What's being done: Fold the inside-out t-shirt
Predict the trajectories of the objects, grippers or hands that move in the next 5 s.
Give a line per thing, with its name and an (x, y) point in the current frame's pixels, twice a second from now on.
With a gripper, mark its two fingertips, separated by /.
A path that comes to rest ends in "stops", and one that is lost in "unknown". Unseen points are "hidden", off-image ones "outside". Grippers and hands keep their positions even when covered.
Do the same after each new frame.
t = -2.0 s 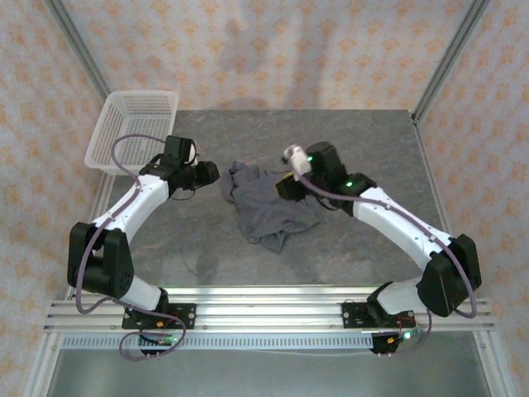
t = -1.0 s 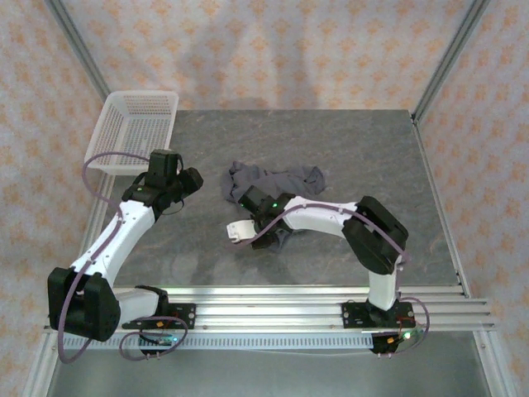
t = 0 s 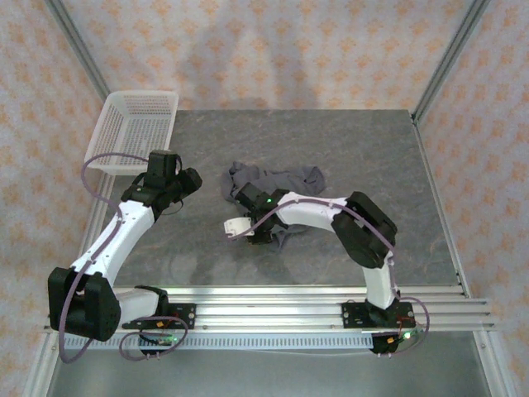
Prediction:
dark gray t-shirt: (273, 202) (280, 194) (288, 185) (293, 171) (286, 133) (282, 161) (281, 198) (292, 202) (303, 207) stops
robot's left gripper: (186, 184)/(196, 178) (200, 179)/(209, 173) (228, 183)/(237, 178) (212, 166)/(212, 166) (169, 92)/(169, 92) (173, 63)/(173, 63) (227, 122)/(237, 118) (253, 161)/(265, 163) (267, 182)/(278, 187) (249, 182)/(257, 185) (265, 158)/(275, 159)
robot's right gripper: (251, 237)/(250, 236) (309, 127)/(309, 127) (328, 126)/(328, 126) (396, 86)/(396, 86) (437, 51)/(437, 51) (454, 36)/(454, 36) (405, 145)/(405, 145) (386, 133)/(386, 133) (387, 133)/(387, 133) (389, 138)/(389, 138) (391, 139)/(391, 139)

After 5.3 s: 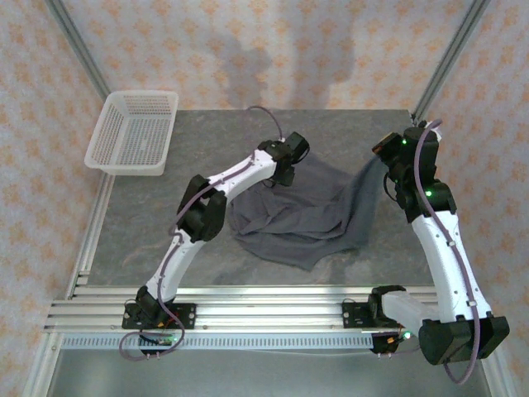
dark gray t-shirt: (303, 207) (303, 207) (304, 207) (304, 207) (304, 207) (304, 208) (304, 208) (304, 208) (304, 177) (302, 146) (296, 114)
robot's left gripper: (271, 174)/(282, 177) (262, 184)/(265, 185) (235, 148)/(235, 148) (237, 168)/(238, 167) (218, 158)/(224, 155) (237, 173)/(242, 169) (233, 171)/(238, 166) (232, 170)/(236, 166) (236, 164)/(236, 164) (149, 34)/(149, 34) (89, 1)/(89, 1)
robot's right gripper: (391, 139)/(391, 139) (391, 139)/(391, 139) (422, 140)/(422, 140) (410, 159)/(410, 159) (411, 159)/(411, 159) (407, 158)/(407, 158) (407, 158)/(407, 158) (406, 158)/(406, 158) (408, 154)/(408, 154) (501, 52)/(501, 52) outside

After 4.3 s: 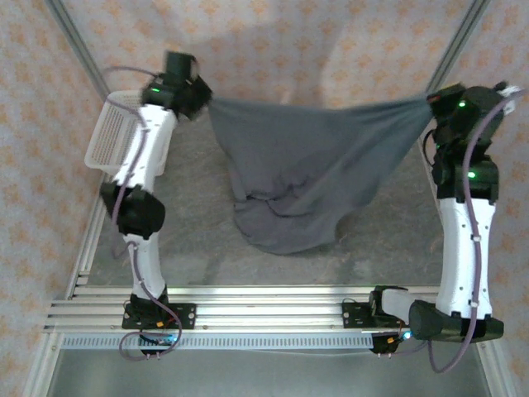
dark gray t-shirt: (304, 159) (298, 127) (295, 102) (301, 93) (298, 48) (303, 113) (289, 156) (291, 185) (292, 191) stops
robot's left gripper: (205, 99)/(205, 99) (98, 2)/(98, 2) (80, 4)/(80, 4) outside outside (195, 116)/(195, 116) (211, 181)/(211, 181) (181, 207)/(196, 195) (221, 129)/(233, 124) (204, 136)/(220, 131) (204, 131)/(216, 127)
robot's right gripper: (453, 90)/(453, 90) outside outside outside outside (387, 89)/(387, 89) (368, 173)/(368, 173) (405, 216)/(406, 232) (356, 143)/(366, 154) (346, 138)/(360, 149) (352, 122)/(353, 123)

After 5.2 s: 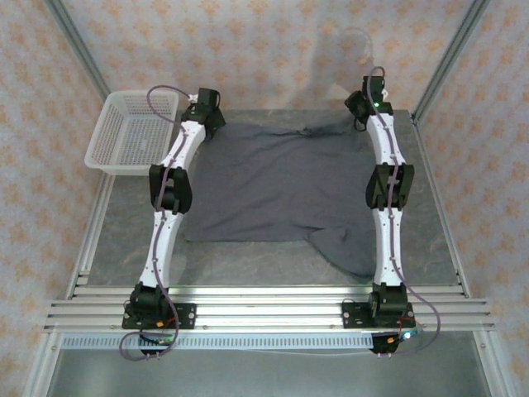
dark gray t-shirt: (293, 189) (293, 188) (293, 188) (293, 188) (293, 188) (293, 188) (293, 188) (293, 185) (294, 182) (294, 179) (293, 177)
robot's left gripper: (201, 125)/(215, 119) (193, 122)/(210, 113) (186, 187)/(204, 179) (181, 202)/(198, 192) (173, 241)/(184, 233) (179, 245)/(188, 236) (184, 242)/(188, 237) (180, 247)/(180, 247) (186, 207)/(186, 207) (193, 195)/(193, 195) (193, 195)/(193, 195)
robot's right gripper: (351, 102)/(359, 111) (364, 145)/(375, 156) (376, 237)/(383, 248) (373, 245)/(373, 246) (377, 235)/(377, 235) (376, 235)/(376, 235) (376, 235)/(376, 235) (384, 248)/(384, 248) (388, 223)/(388, 223) (385, 209)/(385, 209) (383, 201)/(383, 201)

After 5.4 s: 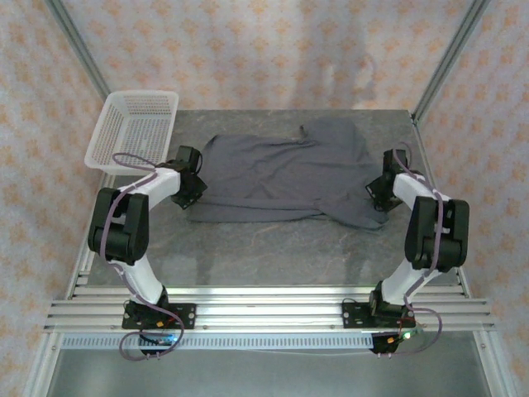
dark gray t-shirt: (293, 175) (293, 175) (293, 175) (292, 174) (291, 175) (290, 175) (282, 210) (279, 217) stops
robot's left gripper: (193, 197)/(193, 197) (181, 178)/(193, 170) (200, 181)/(218, 173) (201, 184)/(218, 176) (213, 189)/(213, 189) (210, 197)/(210, 197) (195, 235)/(195, 235) (191, 186)/(202, 178) (179, 169)/(197, 162) (184, 170)/(197, 167) (191, 178)/(196, 177)
robot's right gripper: (378, 199)/(378, 199) (392, 191)/(400, 202) (379, 223)/(382, 227) (367, 146)/(367, 147) (367, 172)/(368, 174) (372, 208)/(372, 208) (374, 240)/(374, 240) (359, 163)/(368, 169) (344, 159)/(351, 161) (354, 157)/(354, 157) (356, 162)/(356, 162)

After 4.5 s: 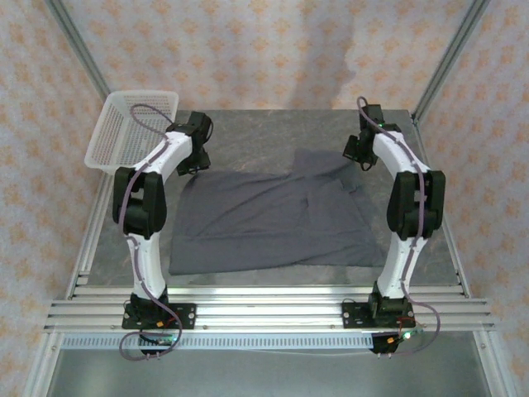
robot's left gripper: (184, 171)/(197, 168) (191, 178)/(196, 177) (185, 197)/(185, 197) (185, 177)/(192, 174) (193, 193)/(201, 193) (186, 195)/(186, 195) (191, 185)/(196, 184) (195, 195)/(195, 195) (188, 179)/(188, 179) (183, 167)/(183, 167) (181, 163)/(181, 163)
robot's right gripper: (354, 157)/(354, 157) (356, 162)/(356, 162) (369, 181)/(369, 181) (366, 188)/(366, 188) (363, 184)/(363, 184) (363, 182)/(363, 182) (363, 181)/(363, 181) (363, 181)/(363, 181) (366, 175)/(366, 175) (368, 166)/(368, 166) (368, 150)/(368, 150)

